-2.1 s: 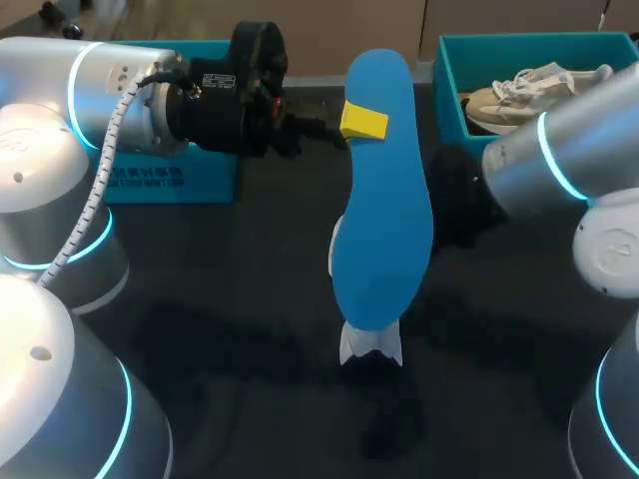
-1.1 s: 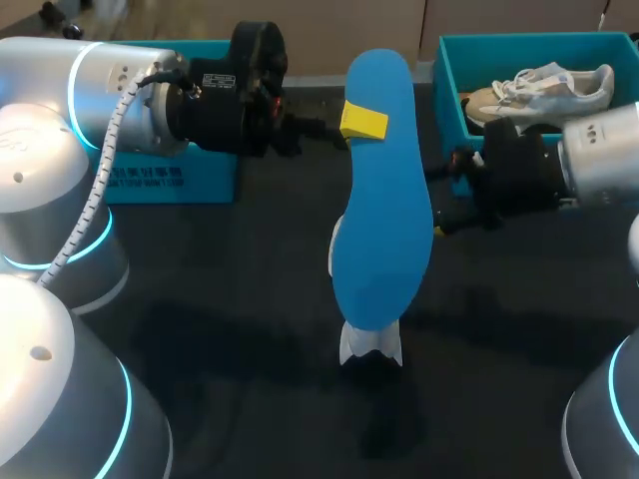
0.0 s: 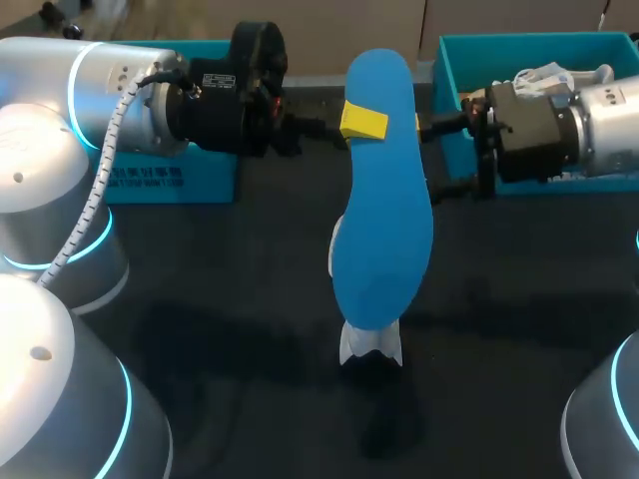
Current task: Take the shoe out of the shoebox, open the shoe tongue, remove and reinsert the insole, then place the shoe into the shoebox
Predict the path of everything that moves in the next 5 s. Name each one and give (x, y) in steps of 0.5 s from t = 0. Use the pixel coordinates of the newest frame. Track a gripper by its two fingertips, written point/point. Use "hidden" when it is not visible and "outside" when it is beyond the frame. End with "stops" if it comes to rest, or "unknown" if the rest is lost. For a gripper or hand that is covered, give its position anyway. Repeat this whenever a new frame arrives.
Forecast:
blue and black insole: (383, 195) (369, 177) (354, 160) (339, 143) (341, 141) (332, 151) (338, 155) (336, 156) (334, 158) (350, 163) (359, 160)
robot's left gripper: (387, 129)/(387, 127) (386, 139)/(386, 138) (348, 137)/(348, 138) (345, 128)/(344, 130) (344, 128)/(343, 132) (330, 147)/(329, 151) (338, 158)/(338, 161) (333, 164)/(332, 167) (333, 177)/(332, 179) (345, 182)/(344, 184) (360, 180)/(359, 182)
robot's right gripper: (389, 144)/(399, 190) (388, 144)/(398, 190) (389, 144)/(399, 190) (389, 143)/(399, 190) (389, 143)/(399, 190) (389, 143)/(399, 190) (389, 143)/(399, 190) (389, 143)/(399, 190) (390, 138)/(399, 185) (372, 129)/(380, 180) (360, 133)/(363, 152)

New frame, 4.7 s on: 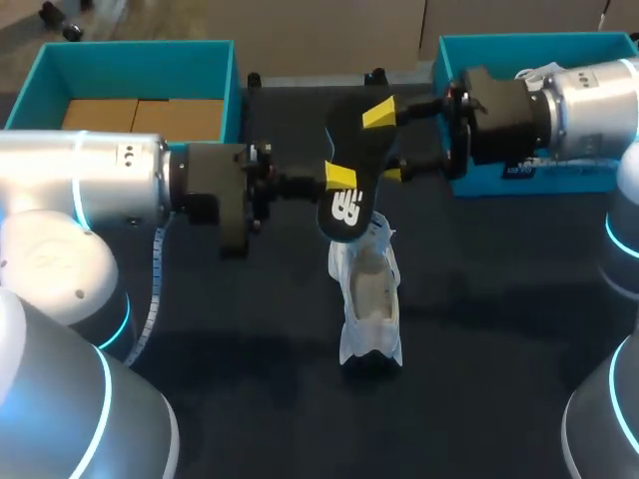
blue and black insole: (356, 165) (360, 157) (366, 160) (375, 168) (376, 173) (373, 183) (369, 186) (366, 188) (367, 188) (365, 193) (363, 194)
robot's left gripper: (354, 182)/(354, 184) (359, 182)/(359, 183) (352, 173)/(347, 187) (325, 146)/(300, 184) (327, 134)/(293, 173) (327, 121)/(285, 164) (355, 109)/(302, 149) (387, 117)/(322, 141) (377, 107)/(306, 119) (392, 108)/(321, 118) (392, 107)/(321, 117)
robot's right gripper: (364, 124)/(371, 167) (362, 143)/(363, 147) (369, 151)/(370, 154) (377, 152)/(377, 154) (377, 162)/(378, 164) (376, 173)/(376, 175) (371, 175)/(371, 177) (367, 173)/(367, 175) (370, 175)/(371, 177) (367, 176)/(367, 178) (366, 179)/(366, 181)

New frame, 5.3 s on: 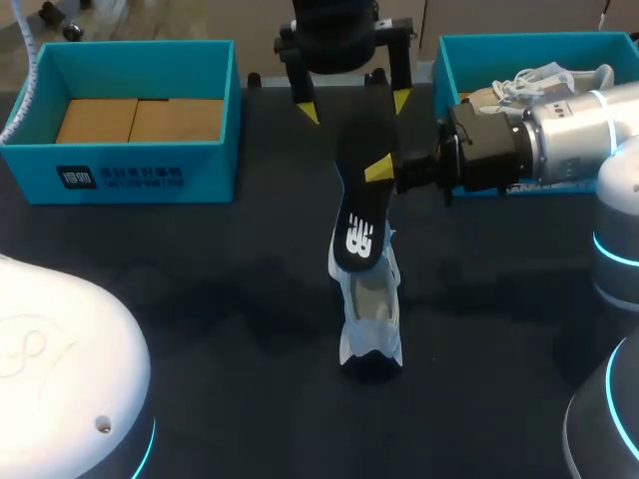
blue and black insole: (363, 194) (363, 194) (363, 194) (363, 194) (363, 194) (363, 194) (363, 192) (363, 182) (351, 182) (336, 185) (331, 185)
robot's left gripper: (393, 108)/(321, 117) (392, 108)/(321, 118) (398, 97)/(327, 111) (370, 86)/(304, 110) (351, 88)/(297, 122) (346, 105)/(298, 143) (342, 114)/(295, 150) (314, 120)/(283, 161) (309, 128)/(292, 173) (327, 123)/(321, 171) (333, 135)/(331, 166)
robot's right gripper: (366, 179)/(366, 181) (366, 179)/(366, 181) (366, 179)/(366, 181) (366, 179)/(366, 181) (366, 179)/(366, 181) (366, 179)/(366, 181) (366, 179)/(366, 181) (366, 167)/(367, 169) (355, 165)/(356, 167) (339, 168)/(339, 170) (334, 174)/(334, 175)

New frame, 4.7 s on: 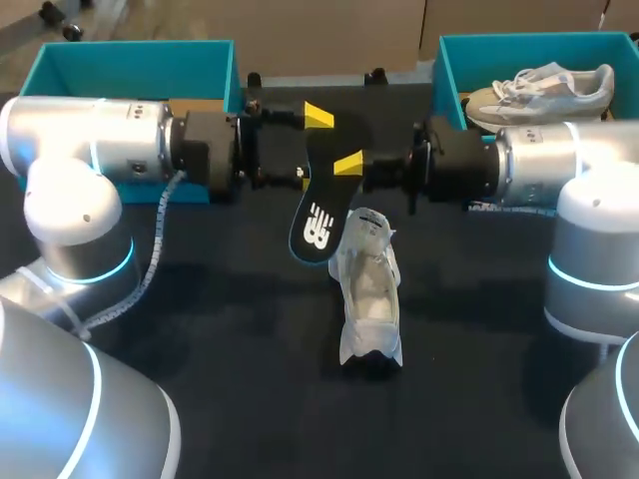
blue and black insole: (329, 187) (332, 185) (334, 182) (334, 182) (333, 183) (330, 188) (325, 197) (323, 197) (321, 196) (315, 189) (309, 181)
robot's left gripper: (333, 125)/(329, 173) (337, 145)/(336, 162) (343, 154)/(343, 158) (347, 149)/(347, 159) (349, 155)/(349, 159) (347, 159)/(347, 163) (341, 169)/(341, 172) (339, 167)/(339, 171) (339, 167)/(339, 171) (338, 165)/(338, 169) (327, 159)/(327, 163)
robot's right gripper: (334, 172)/(334, 174) (335, 172)/(335, 174) (338, 172)/(338, 174) (336, 173)/(336, 175) (335, 172)/(335, 174) (338, 168)/(340, 192) (368, 174)/(378, 214) (383, 179)/(403, 215) (383, 179)/(404, 215) (388, 180)/(412, 203) (404, 184)/(430, 182)

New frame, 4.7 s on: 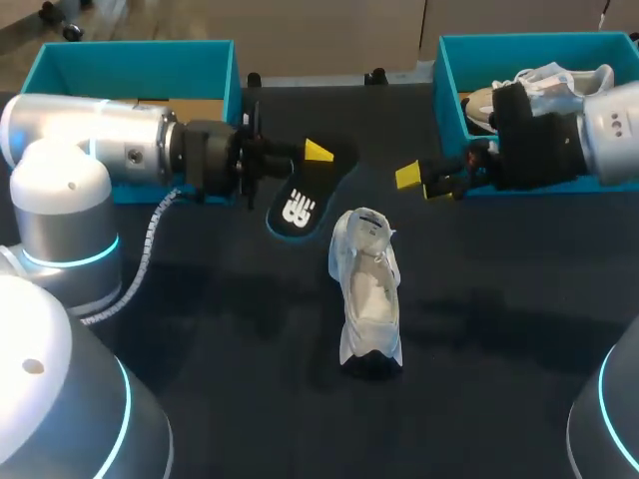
blue and black insole: (313, 187) (307, 177) (301, 167) (295, 157) (295, 159) (300, 162) (310, 173) (321, 184) (333, 194) (336, 200) (342, 214)
robot's left gripper: (333, 160)/(332, 164) (327, 157)/(326, 162) (328, 158)/(327, 162) (325, 162)/(325, 167) (327, 164)/(327, 169) (330, 172)/(330, 176) (332, 185)/(332, 190) (350, 194)/(349, 199) (357, 209)/(357, 214) (360, 220)/(360, 224) (361, 226)/(360, 230)
robot's right gripper: (398, 183)/(423, 194) (406, 183)/(431, 182) (412, 192)/(441, 178) (417, 224)/(437, 190) (420, 217)/(443, 186) (438, 242)/(448, 190) (445, 243)/(451, 188) (453, 270)/(452, 212) (448, 285)/(444, 228) (433, 287)/(429, 231) (433, 291)/(427, 236)

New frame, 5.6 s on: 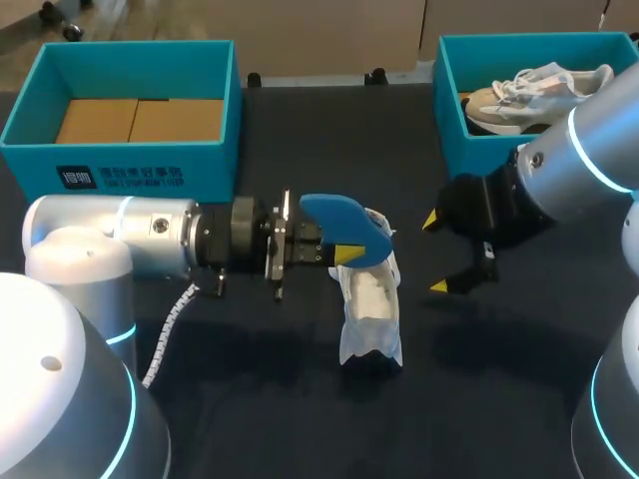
blue and black insole: (348, 232) (350, 234) (354, 239) (358, 248) (360, 256) (369, 266) (374, 274) (375, 276) stops
robot's left gripper: (365, 243)/(365, 247) (363, 247)/(363, 251) (364, 251)/(363, 255) (367, 258)/(367, 262) (367, 266)/(367, 270) (376, 274)/(376, 278) (380, 285)/(380, 288) stops
robot's right gripper: (437, 287)/(430, 234) (434, 289)/(426, 237) (421, 292)/(415, 240) (418, 296)/(413, 246) stops

